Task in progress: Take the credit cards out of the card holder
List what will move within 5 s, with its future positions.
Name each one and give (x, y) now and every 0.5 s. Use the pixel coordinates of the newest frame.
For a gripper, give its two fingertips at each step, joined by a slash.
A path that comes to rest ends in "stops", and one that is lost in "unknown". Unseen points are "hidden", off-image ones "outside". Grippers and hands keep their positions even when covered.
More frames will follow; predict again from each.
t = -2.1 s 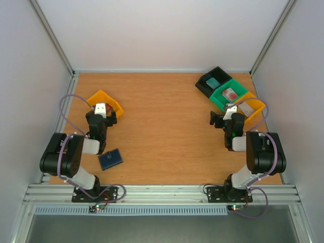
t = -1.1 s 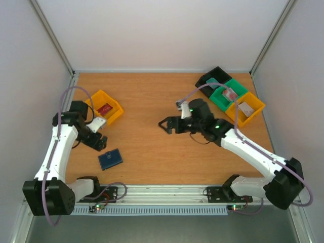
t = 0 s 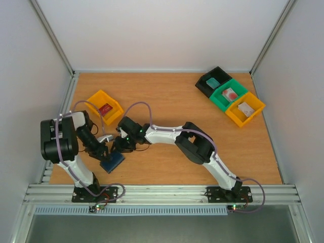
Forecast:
dark blue card holder: (112, 161) (126, 151) (139, 140) (144, 106) (141, 103) (135, 106) (133, 117) (131, 133) (130, 147) (135, 134) (131, 117)
robot's left gripper: (105, 160)/(109, 161) (108, 154)/(112, 155) (110, 120)/(118, 121) (111, 106)/(118, 109) (120, 108)/(125, 117) (130, 106)/(131, 112) (129, 115)/(129, 116) (127, 148)/(127, 151) (127, 146)/(127, 149) (129, 141)/(129, 151) (131, 114)/(135, 133)
robot's right gripper: (111, 154)/(116, 152) (120, 154)/(120, 154) (140, 131)/(140, 131) (151, 93)/(151, 93) (147, 93)/(147, 93) (137, 94)/(137, 94) (144, 115)/(151, 94) (143, 144)/(138, 123) (143, 156)/(137, 139) (142, 144)/(142, 143) (142, 120)/(142, 118)

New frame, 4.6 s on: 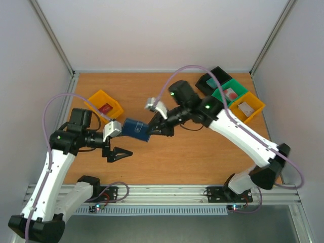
dark blue card holder: (137, 130) (129, 112) (130, 110) (123, 103) (122, 104) (122, 104) (127, 109) (132, 115) (135, 127) (136, 131) (135, 133)
robot's left gripper: (130, 134)/(132, 154) (132, 110)/(134, 125) (134, 116)/(134, 118) (125, 110)/(127, 110) (125, 110)/(126, 111) (125, 111)/(126, 111) (128, 115)/(129, 116) (134, 120)/(135, 121) (138, 134)/(137, 136) (138, 136)/(137, 138) (138, 137)/(138, 140)
robot's right gripper: (145, 133)/(145, 132) (139, 119)/(139, 117) (142, 119)/(142, 111) (132, 107)/(139, 95) (123, 108)/(127, 99) (128, 100)/(128, 100) (161, 91)/(163, 89) (141, 125)/(147, 103) (149, 123)/(149, 108) (148, 131)/(147, 117) (145, 143)/(142, 131)

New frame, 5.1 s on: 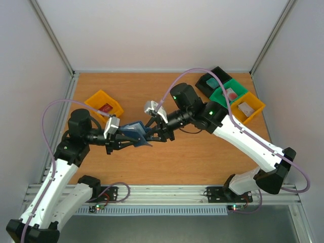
dark blue card holder: (135, 134) (139, 126) (142, 108) (138, 111) (138, 118) (136, 121) (133, 122) (129, 123) (130, 124) (134, 126) (136, 127)
robot's left gripper: (138, 138)/(138, 140) (133, 118)/(140, 134) (129, 112)/(139, 122) (127, 111)/(135, 115) (129, 116)/(135, 119) (136, 122)/(136, 122) (134, 120)/(134, 121) (125, 119)/(125, 120) (124, 124)/(125, 125) (130, 126)/(130, 126) (134, 129)/(134, 129)
robot's right gripper: (144, 140)/(142, 132) (144, 127)/(144, 125) (148, 111)/(149, 110) (146, 116)/(146, 114) (151, 118)/(152, 117) (150, 127)/(152, 117) (153, 127)/(155, 113) (132, 132)/(140, 114) (129, 129)/(136, 114) (144, 132)/(146, 122) (147, 129)/(148, 128)

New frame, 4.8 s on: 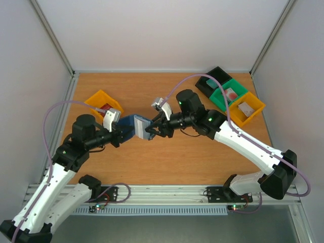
dark blue card holder: (135, 127) (139, 129) (139, 129) (140, 132) (141, 132) (142, 132) (143, 132) (150, 129) (156, 120) (136, 130) (134, 134)
red credit card: hidden (147, 128) (148, 127) (148, 131) (148, 132) (148, 132) (147, 132) (156, 129) hidden hidden (140, 135)
robot's left gripper: (132, 127)/(133, 127) (136, 130)/(136, 130) (138, 130)/(138, 130) (137, 129)/(140, 132) (135, 126)/(142, 135) (139, 131)/(139, 131) (140, 131)/(140, 132) (120, 125)/(127, 127) (125, 129)/(129, 133) (134, 136)/(135, 137) (132, 138)/(135, 141)
robot's right gripper: (146, 131)/(147, 125) (147, 127)/(148, 124) (141, 127)/(143, 121) (141, 127)/(141, 126) (141, 128)/(142, 127) (145, 127)/(147, 121) (150, 132)/(151, 127) (157, 130)/(157, 129) (159, 121)/(160, 120) (141, 131)/(141, 130) (142, 135)/(142, 134)

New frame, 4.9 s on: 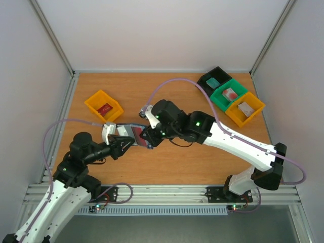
dark blue card holder: (134, 135) (138, 128) (142, 123) (143, 120) (141, 115) (142, 116) (145, 121) (144, 120) (143, 122) (144, 121) (145, 124)
red credit card: (139, 136) (142, 130) (146, 124) (148, 122) (147, 117) (147, 118) (150, 123) (149, 122) (148, 124) (149, 123) (149, 126)
robot's left gripper: (131, 138)/(134, 140) (136, 132)/(137, 137) (141, 126)/(142, 131) (142, 123)/(142, 133) (141, 116)/(143, 123) (140, 116)/(143, 121) (145, 122)/(145, 125) (143, 119)/(145, 125) (143, 123)/(143, 123) stops
robot's right gripper: (141, 136)/(142, 135) (145, 129)/(145, 128) (150, 125)/(150, 123) (151, 122)/(151, 121) (150, 118)/(150, 116) (150, 119)/(149, 118) (152, 123)/(152, 122) (151, 121)/(151, 120) (152, 124)/(151, 123) (152, 132)/(150, 126) (155, 131)/(154, 129)

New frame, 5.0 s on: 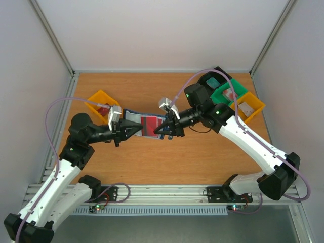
dark blue card holder: (145, 125) (144, 126) (147, 127) (153, 126) (158, 129) (158, 134) (156, 147) (159, 149) stops
red credit card: (149, 126) (148, 127) (146, 128) (144, 129) (139, 138) (139, 148) (138, 150) (138, 151) (140, 155) (140, 156) (142, 147)
robot's left gripper: (141, 125)/(141, 125) (141, 127)/(141, 127) (139, 128)/(139, 128) (137, 128)/(137, 128) (131, 143)/(131, 143) (132, 149)/(132, 149) (132, 152)/(132, 152) (132, 152)/(132, 152) (133, 157)/(133, 157) (134, 157)/(134, 157) (136, 147)/(136, 147)
robot's right gripper: (155, 132)/(154, 130) (158, 133)/(157, 131) (161, 133)/(161, 132) (167, 128)/(167, 127) (168, 134)/(168, 133) (167, 138)/(167, 138) (164, 149)/(164, 149) (178, 142)/(184, 140) (150, 136)/(147, 120) (141, 152)/(138, 144) (139, 147)/(138, 143)

